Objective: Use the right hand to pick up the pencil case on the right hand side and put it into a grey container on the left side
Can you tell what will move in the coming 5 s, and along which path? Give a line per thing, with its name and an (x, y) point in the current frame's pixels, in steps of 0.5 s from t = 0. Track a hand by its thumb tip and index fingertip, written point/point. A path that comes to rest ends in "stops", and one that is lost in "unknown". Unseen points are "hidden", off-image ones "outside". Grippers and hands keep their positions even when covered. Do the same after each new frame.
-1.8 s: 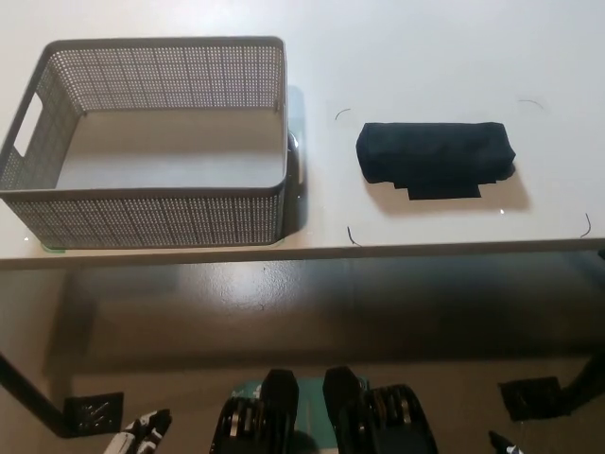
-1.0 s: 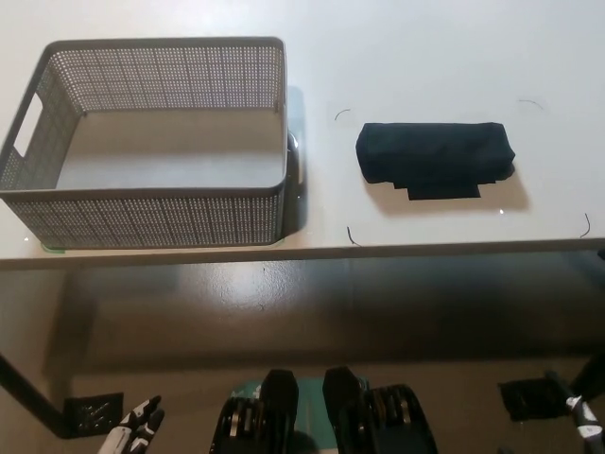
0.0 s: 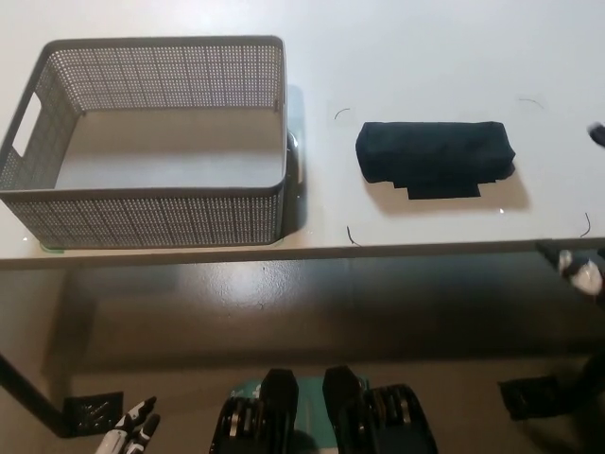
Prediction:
black fabric pencil case: (437, 152) (437, 152) (437, 152) (437, 152) (437, 152) (437, 152) (437, 151) (438, 151) (439, 151) (442, 148) (430, 114)
left robot hand: (157, 415)/(154, 397) (156, 418)/(155, 402) (164, 428)/(166, 415) (171, 426)/(173, 413) (175, 425)/(177, 410) (178, 420)/(178, 402) (182, 412)/(180, 391) (187, 401)/(185, 378) (193, 391)/(190, 367) (195, 393)/(192, 369) (196, 395)/(195, 372)
right robot hand: (538, 245)/(590, 130) (463, 151)/(485, 61) (436, 159)/(443, 83) (440, 153)/(447, 81) (434, 131)/(442, 71) (421, 141)/(431, 88) (412, 164)/(424, 114) (410, 173)/(423, 125) (412, 177)/(424, 129) (418, 167)/(430, 122) (404, 131)/(422, 80)

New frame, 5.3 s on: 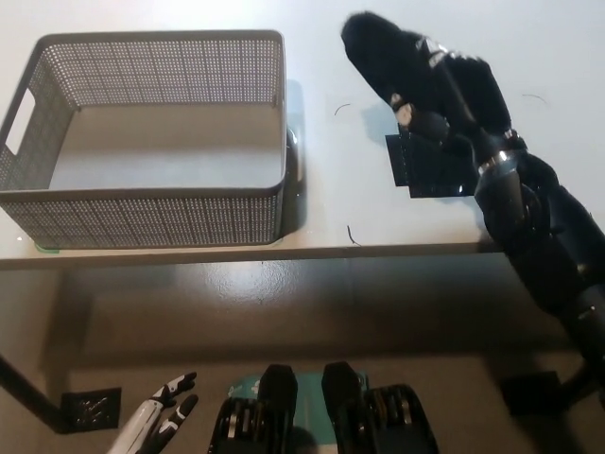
black fabric pencil case: (417, 81) (381, 23) hidden hidden (174, 42) (188, 82) (171, 153) (168, 167) stops
left robot hand: (196, 395)/(196, 374) (197, 399)/(196, 377) (206, 404)/(204, 380) (223, 409)/(221, 383) (236, 404)/(236, 376) (246, 399)/(248, 369) (261, 391)/(260, 359) (260, 402)/(260, 369) (252, 408)/(253, 375) (231, 408)/(233, 380) (192, 391)/(188, 366)
right robot hand: (390, 96)/(413, 40) (306, 27)/(344, 0) (194, 0)/(235, 0) (119, 10)/(151, 0) (152, 54)/(172, 0) (161, 76)/(184, 0) (182, 89)/(206, 0) (252, 80)/(288, 0) (345, 102)/(393, 11) (413, 195)/(457, 88) (455, 333)/(498, 243)

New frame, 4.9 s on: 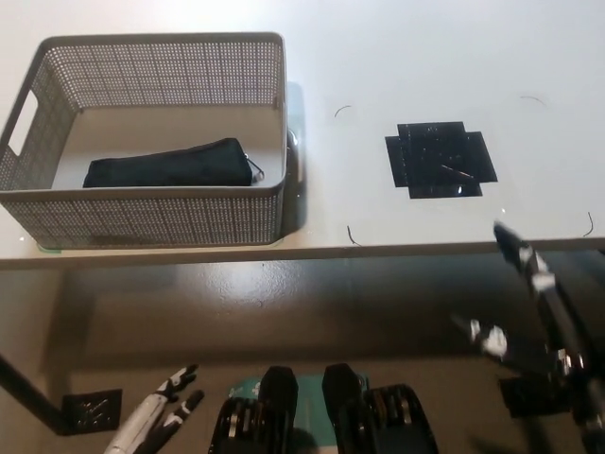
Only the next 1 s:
left robot hand: (201, 392)/(197, 366) (156, 391)/(155, 367) (117, 383)/(124, 348)
right robot hand: (452, 318)/(495, 224) (470, 394)/(510, 320) (485, 412)/(525, 355)

